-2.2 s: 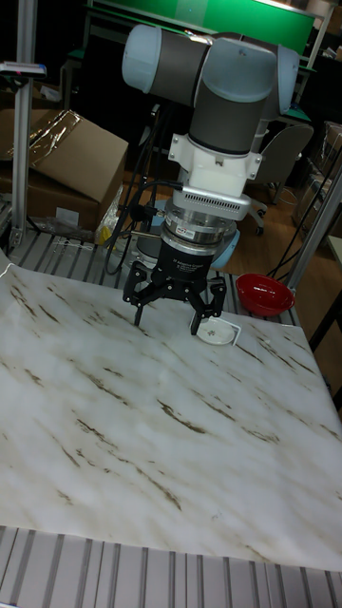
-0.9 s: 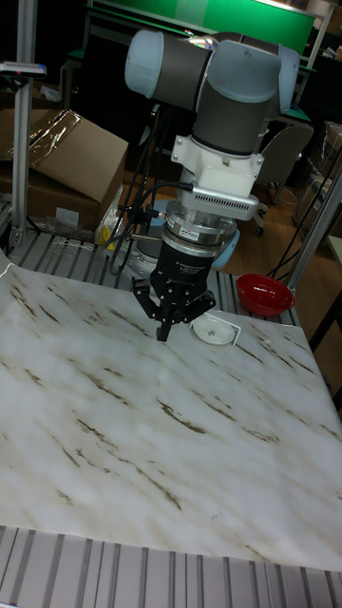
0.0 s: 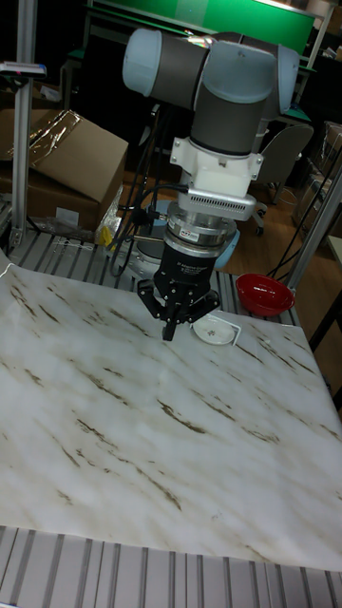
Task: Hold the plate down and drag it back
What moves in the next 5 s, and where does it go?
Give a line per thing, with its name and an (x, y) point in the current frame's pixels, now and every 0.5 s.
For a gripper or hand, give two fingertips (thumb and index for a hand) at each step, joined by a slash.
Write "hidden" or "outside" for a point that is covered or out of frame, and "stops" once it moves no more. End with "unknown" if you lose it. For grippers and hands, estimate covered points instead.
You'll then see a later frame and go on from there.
black two-finger gripper: (166, 339)/(170, 339) (169, 342)/(173, 343) (172, 344)/(176, 345) (177, 345)/(181, 345) (180, 343)/(184, 343) (180, 337)/(185, 337) (182, 333)/(186, 334) (188, 333)/(192, 333) (194, 332)/(198, 333) (201, 334)/(205, 335) (207, 340)/(211, 340)

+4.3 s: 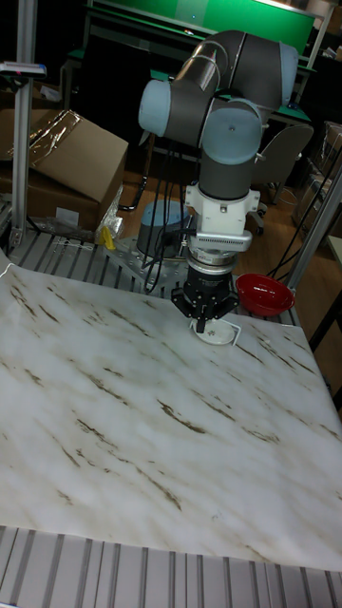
black two-finger gripper: (198, 332)/(202, 332) (205, 337)/(208, 338) (211, 343)/(215, 343) (214, 343)/(217, 344) (213, 338)/(217, 338) (212, 333)/(216, 333) (213, 333)/(217, 334) (213, 334)/(216, 335) (211, 335)/(215, 335) (210, 335)/(214, 335) (209, 337)/(213, 338)

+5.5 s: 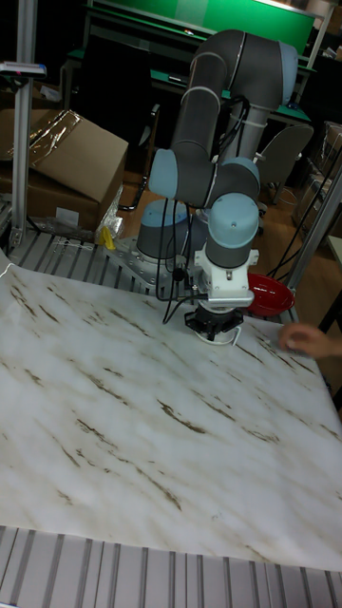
small white floral plate: (214, 331) (213, 333) (212, 336) (211, 338) (211, 338) (211, 338) (211, 342) (211, 348) stops
white mesh rack: (216, 324) (221, 325) (225, 326) (230, 326) (236, 326) stops
black two-finger gripper: (209, 339)/(213, 340) (208, 342)/(211, 343) (206, 345)/(210, 346) (206, 346)/(210, 346) (206, 342)/(210, 343) (208, 344)/(211, 344) (202, 344)/(206, 345) (194, 345)/(198, 345) (195, 346)/(198, 347) (197, 349)/(201, 349) (193, 352)/(196, 352)
human hand: (289, 345)/(281, 346) (273, 344)/(262, 332) (257, 342)/(242, 318) (250, 343)/(233, 308) (257, 348)/(239, 306) (292, 380)/(286, 372) (299, 386)/(296, 386) stops

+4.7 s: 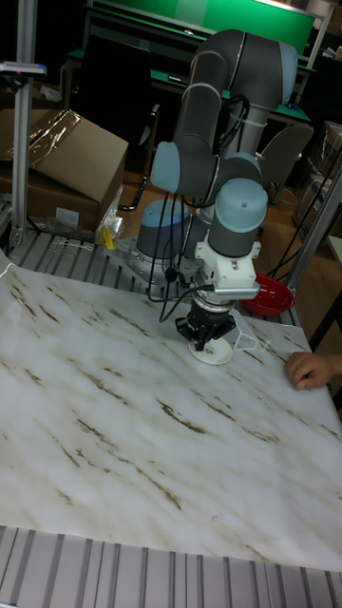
small white floral plate: (211, 349) (211, 352) (212, 354) (213, 356) (213, 356) (213, 356) (211, 356) (207, 356) (204, 357) (194, 362) (182, 369)
black two-finger gripper: (198, 349)/(201, 350) (189, 353)/(193, 354) (181, 357)/(185, 358) (184, 357)/(188, 358) (206, 352)/(209, 352) (224, 351)/(228, 352) (232, 354)/(236, 354) (228, 356)/(231, 357) (223, 358)/(227, 359) (213, 361)/(217, 362) (201, 364)/(205, 365)

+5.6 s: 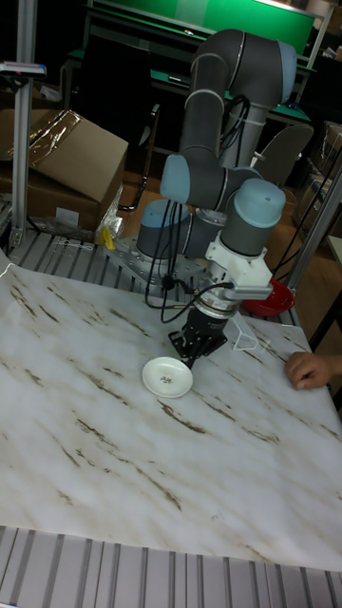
small white floral plate: (167, 377) (155, 383) (150, 385) stops
black two-finger gripper: (186, 368)/(190, 369) (171, 370)/(176, 372) (168, 370)/(172, 371) (172, 368)/(176, 369) (175, 365)/(179, 366) (178, 356)/(182, 357) (189, 370)/(192, 371) (187, 367)/(191, 368) (188, 370)/(191, 371) (192, 383)/(195, 384) (196, 395)/(199, 396)

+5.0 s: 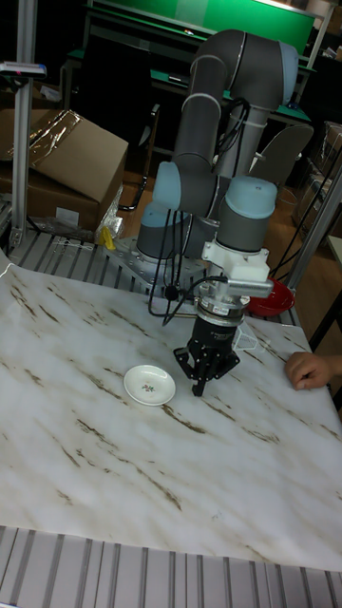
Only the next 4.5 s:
black two-finger gripper: (196, 395)/(199, 396) (196, 379)/(200, 380) (199, 365)/(202, 366) (211, 355)/(216, 356) (220, 347)/(224, 348) (211, 343)/(215, 344) (202, 340)/(206, 341) (191, 337)/(195, 338) (173, 336)/(177, 337) (155, 334)/(159, 336)

